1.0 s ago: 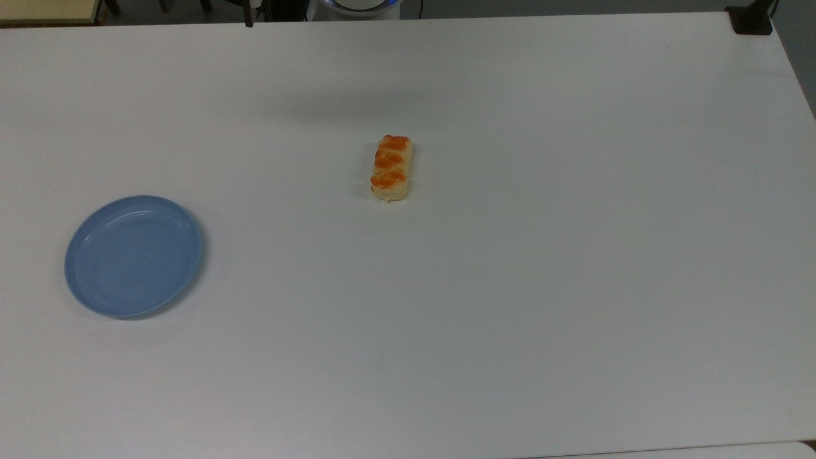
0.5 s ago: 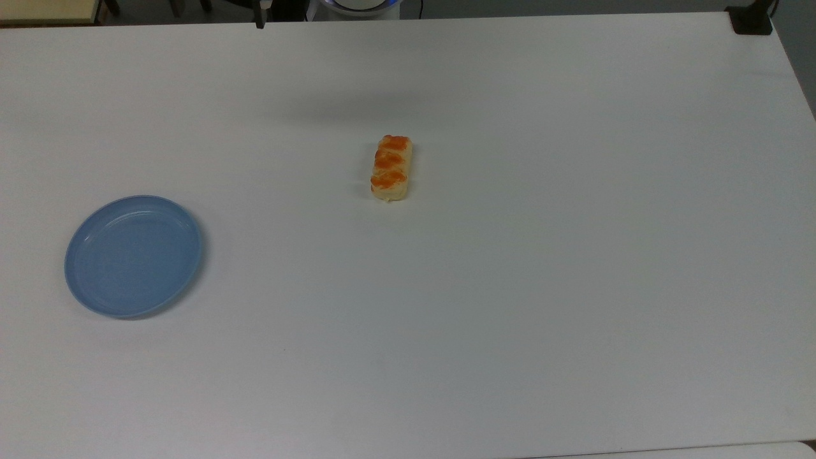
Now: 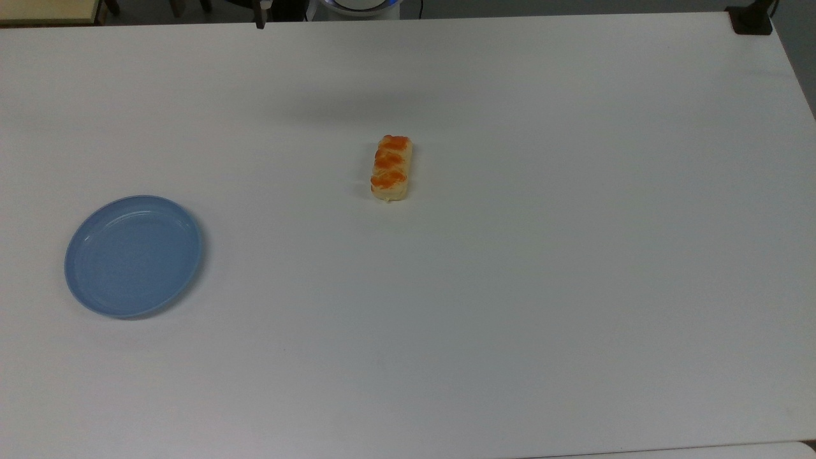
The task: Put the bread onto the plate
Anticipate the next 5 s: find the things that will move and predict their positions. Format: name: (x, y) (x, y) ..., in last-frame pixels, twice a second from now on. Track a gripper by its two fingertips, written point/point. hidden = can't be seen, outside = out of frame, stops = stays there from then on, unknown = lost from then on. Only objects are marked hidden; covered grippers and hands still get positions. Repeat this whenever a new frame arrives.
golden bread loaf: (391, 168) (391, 168) (391, 168) (391, 168) (391, 168) (391, 168) (398, 168) (373, 170) (241, 171) (160, 201) (140, 236)
gripper: (183, 12)/(258, 23) (190, 15)/(265, 23) (205, 20)/(279, 27) (295, 54)/(362, 53) (340, 117)/(399, 122) (350, 150)/(400, 154) (374, 166)/(426, 168) (387, 176)/(403, 177) (226, 168)/(235, 167) (152, 207)/(160, 206) (136, 244)/(144, 243)

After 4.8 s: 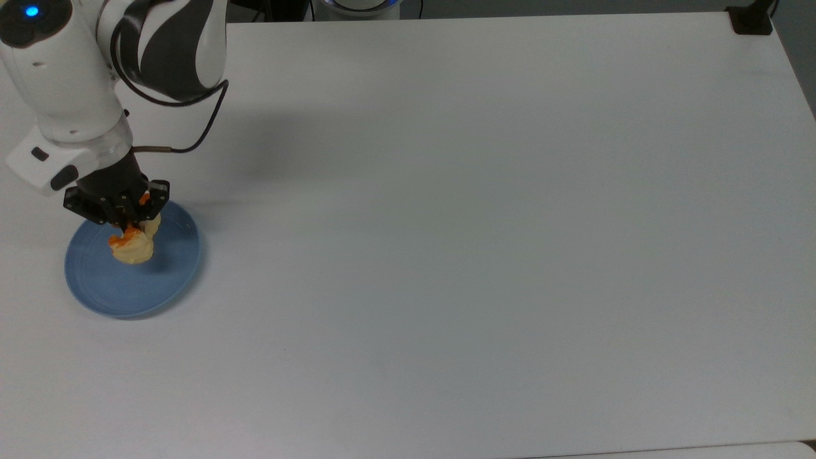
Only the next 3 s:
golden bread loaf: (136, 228) (146, 248) (156, 253) stops
gripper: (131, 233)/(139, 232) (136, 254)/(150, 252) (94, 247)/(156, 247) (59, 182)/(125, 188) (85, 17)/(153, 24) outside (191, 4)/(266, 3)

